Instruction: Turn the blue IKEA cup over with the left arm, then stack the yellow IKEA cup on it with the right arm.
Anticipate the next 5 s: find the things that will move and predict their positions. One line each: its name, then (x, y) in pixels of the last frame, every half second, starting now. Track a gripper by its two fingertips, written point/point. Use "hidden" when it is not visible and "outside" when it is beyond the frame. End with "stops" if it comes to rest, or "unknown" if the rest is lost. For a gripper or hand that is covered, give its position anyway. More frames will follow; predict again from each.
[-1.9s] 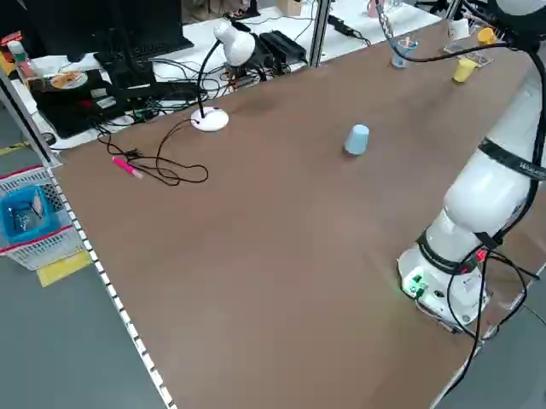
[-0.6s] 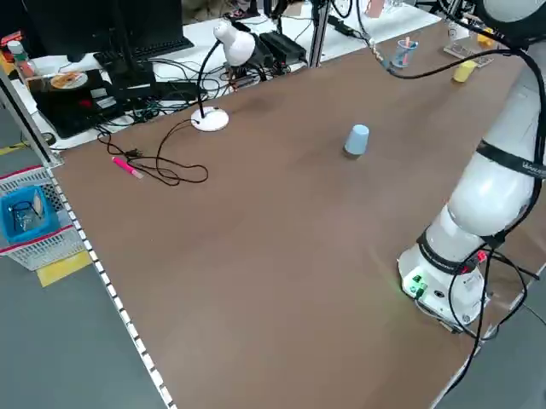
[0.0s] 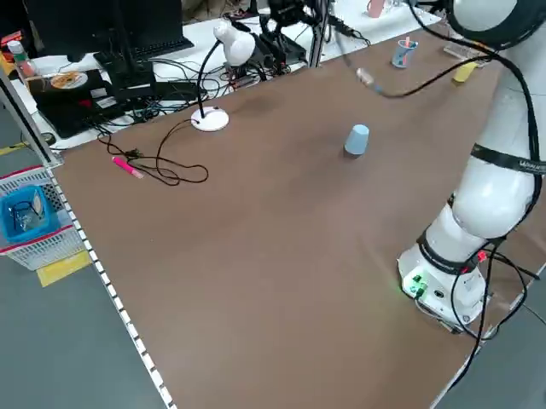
left gripper: (278, 41)/(267, 34) (299, 71)/(290, 62) (320, 101)/(313, 90) (337, 123)/(328, 111) (350, 139)/(341, 126) (356, 142)/(346, 128) (363, 145)/(351, 130) (368, 147)/(355, 132) (368, 148)/(355, 133) (368, 149)/(355, 135) (366, 141)/(355, 128)

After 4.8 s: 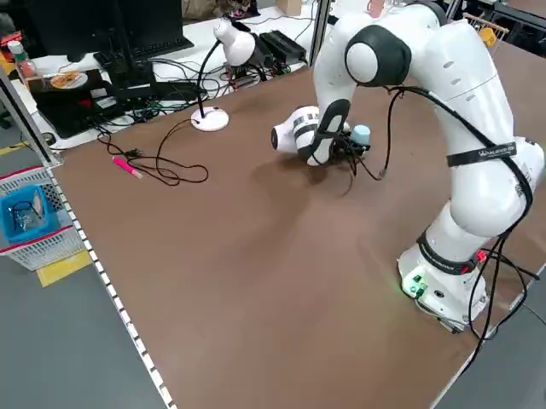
light blue plastic cup: (358, 140) (357, 120) (355, 100) (353, 80) (367, 79) (378, 75) (387, 72) (397, 68) (400, 79) (402, 89) (405, 92)
left gripper: (368, 149)/(355, 136) (365, 129)/(354, 116) (361, 109)/(354, 95) (358, 89)/(353, 75) (375, 85)/(365, 74) (384, 83)/(376, 70) (391, 81)/(387, 64) (398, 78)/(398, 59) (398, 88)/(400, 71) (399, 97)/(403, 82) (401, 101)/(406, 86)
right gripper: outside outside outside outside (467, 49)/(479, 51) (466, 53)/(477, 55) (466, 58)/(475, 60) (466, 64)/(473, 66) (466, 65)/(472, 67) (466, 65)/(471, 66) (464, 59)/(469, 61)

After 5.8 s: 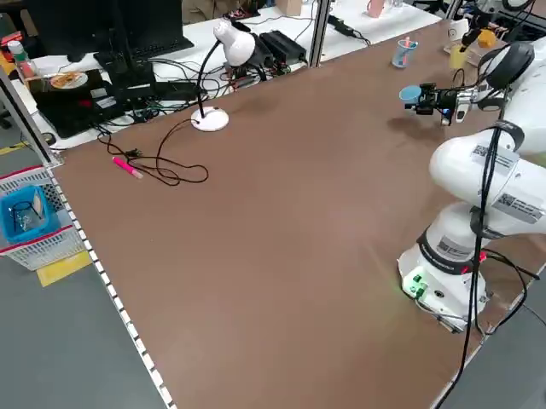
yellow plastic cup: (458, 57) (456, 53) (453, 49) (449, 45) (443, 42) (435, 42) (427, 42) (421, 54) (416, 69) (414, 77) (413, 82)
left gripper: (405, 107)/(409, 92) (406, 107)/(409, 91) (407, 107)/(409, 90) (410, 97)/(413, 79) (416, 81)/(418, 61) (398, 56)/(400, 37) (375, 30)/(376, 11) outside outside outside outside
right gripper: (461, 50)/(464, 52) (459, 46)/(462, 48) (456, 42)/(460, 43) (453, 37)/(456, 39) (448, 32)/(451, 34) (441, 32)/(444, 34) (432, 33)/(436, 35) (426, 46)/(429, 47) (420, 61)/(423, 63) (418, 70)/(422, 71) (417, 74)/(421, 76)

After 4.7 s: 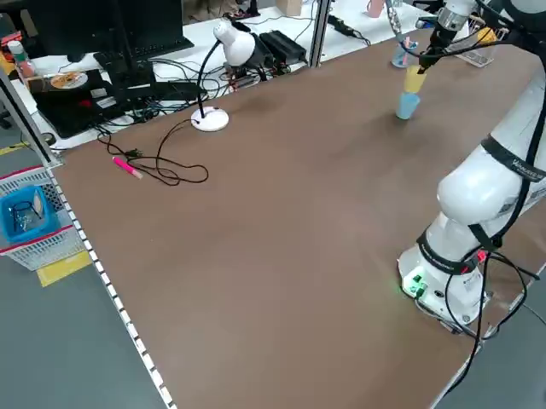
yellow plastic cup: (414, 80) (412, 82) (409, 86) (403, 97) stops
right gripper: (418, 72)/(421, 74) (417, 75)/(420, 77) (415, 77)/(420, 78) (411, 76)/(425, 74) (415, 67)/(428, 65) (420, 56)/(430, 54) (426, 45)/(433, 43) outside outside outside outside

